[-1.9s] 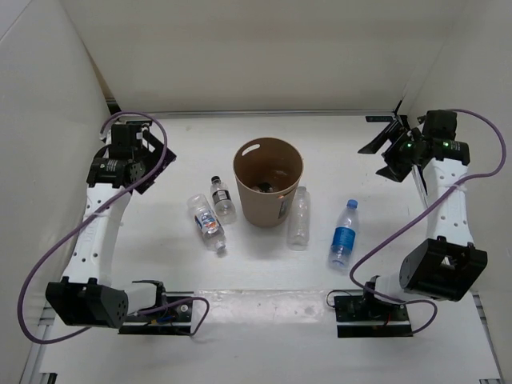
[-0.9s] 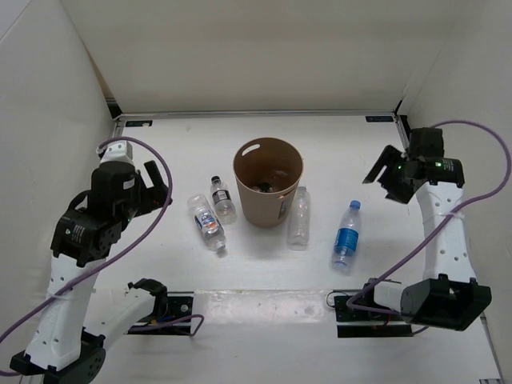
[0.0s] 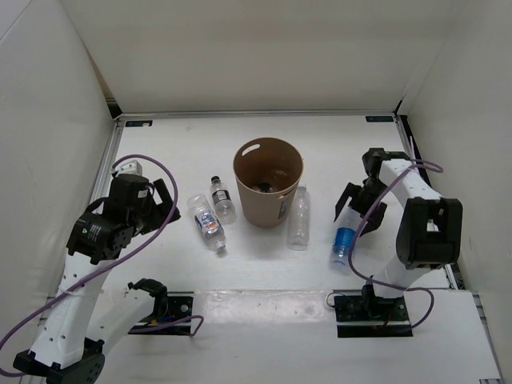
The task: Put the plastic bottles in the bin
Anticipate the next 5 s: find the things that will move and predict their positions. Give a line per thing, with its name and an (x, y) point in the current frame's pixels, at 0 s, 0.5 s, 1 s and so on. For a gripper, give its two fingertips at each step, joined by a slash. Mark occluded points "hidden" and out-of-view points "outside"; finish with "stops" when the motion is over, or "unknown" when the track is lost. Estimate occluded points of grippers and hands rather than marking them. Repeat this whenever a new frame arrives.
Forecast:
blue-label plastic bottle: (345, 235) (336, 230) (343, 218) (363, 128) (291, 128) (284, 136) (290, 150) (293, 147) (263, 171) (258, 175) (258, 175)
robot's left gripper: (148, 222)/(177, 210) (146, 222)/(176, 211) (146, 222)/(175, 211) (147, 221)/(176, 211) (147, 221)/(176, 211) (147, 222)/(176, 211) (147, 223)/(176, 212) (147, 223)/(176, 212) (147, 224)/(176, 213) (142, 215)/(173, 206) (114, 212)/(146, 200)
robot's right gripper: (336, 222)/(359, 235) (327, 227)/(346, 235) (336, 220)/(352, 227) (363, 121)/(380, 132) (275, 127)/(295, 124) (272, 137)/(292, 133) (280, 149)/(300, 149) (280, 144)/(302, 145) (286, 137)/(314, 141) (361, 156)/(380, 176) (331, 162)/(349, 180)

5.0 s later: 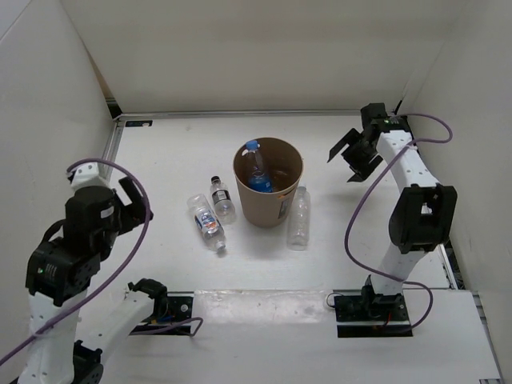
clear unlabelled plastic bottle: (299, 219) (299, 219) (299, 219) (299, 218) (301, 218) (306, 218) (329, 178) (319, 117) (276, 121) (276, 133) (276, 151)
robot's left gripper: (113, 212)/(146, 200) (99, 215)/(131, 199) (117, 216)/(150, 205) (121, 217)/(154, 210) (123, 219)/(156, 212) (128, 224)/(160, 218) (133, 226)/(165, 221) (139, 227)/(170, 222) stops
robot's right gripper: (331, 162)/(349, 180) (321, 145)/(340, 160) (315, 159)/(335, 172) (299, 178)/(322, 187) (295, 196)/(317, 204) (296, 210)/(313, 215) (319, 174)/(335, 181) (322, 98)/(346, 98) (264, 96)/(288, 88) (262, 123)/(284, 116) (263, 132)/(290, 124)

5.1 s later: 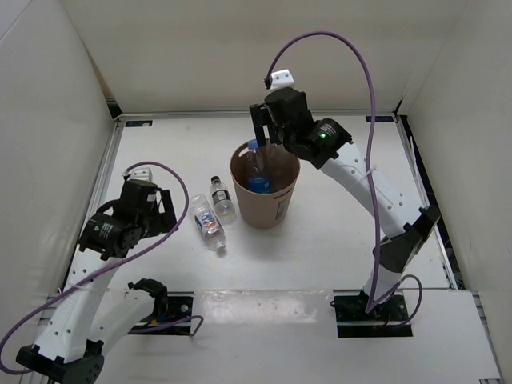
clear unlabelled plastic bottle: (275, 154) (261, 170) stops
bottle with blue and orange label: (207, 223) (207, 223) (207, 223) (207, 223) (207, 223) (201, 211) (169, 126) (228, 111) (267, 140) (279, 172) (276, 182)
robot's left gripper: (140, 227)/(171, 221) (144, 214)/(174, 206) (185, 206)/(209, 194) (192, 214)/(213, 200) (196, 225)/(213, 210) (189, 214)/(204, 201) (142, 111)/(161, 97) (223, 95)/(249, 97) (262, 123)/(285, 126) (269, 138)/(297, 142) (150, 87)/(179, 71)
robot's right gripper: (263, 130)/(292, 122) (290, 95)/(324, 95) (317, 117)/(345, 122) (337, 116)/(363, 124) (338, 119)/(364, 128) (341, 119)/(367, 128) (343, 122)/(368, 132) (348, 129)/(372, 142) (355, 135)/(378, 149) (352, 143)/(376, 156) (347, 146)/(371, 159)

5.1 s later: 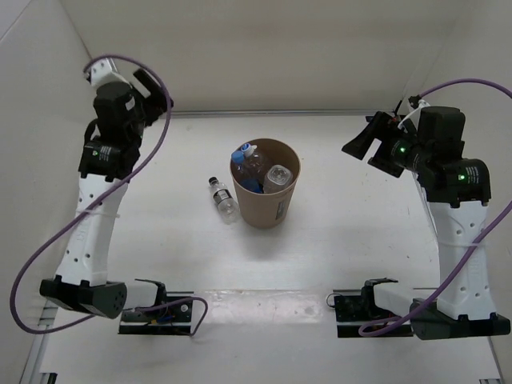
small black-label bottle: (224, 201) (224, 201) (224, 201) (224, 200) (217, 186) (205, 103) (234, 88) (279, 145) (279, 154) stops
robot's left gripper: (141, 109)/(167, 91) (192, 180)/(211, 164) (211, 197)/(230, 183) (213, 202)/(231, 188) (212, 194)/(223, 183) (172, 81)/(187, 69) (259, 83)/(277, 84) (276, 131)/(293, 134) (257, 105)/(284, 112) (122, 143)/(151, 130) (123, 209)/(147, 191)
robot's right gripper: (345, 147)/(369, 159) (342, 149)/(366, 160) (343, 149)/(368, 159) (346, 147)/(372, 158) (348, 142)/(372, 156) (342, 134)/(362, 150) (338, 134)/(357, 150) (339, 136)/(358, 152) (339, 136)/(359, 152) (344, 137)/(365, 153) (361, 143)/(380, 165)

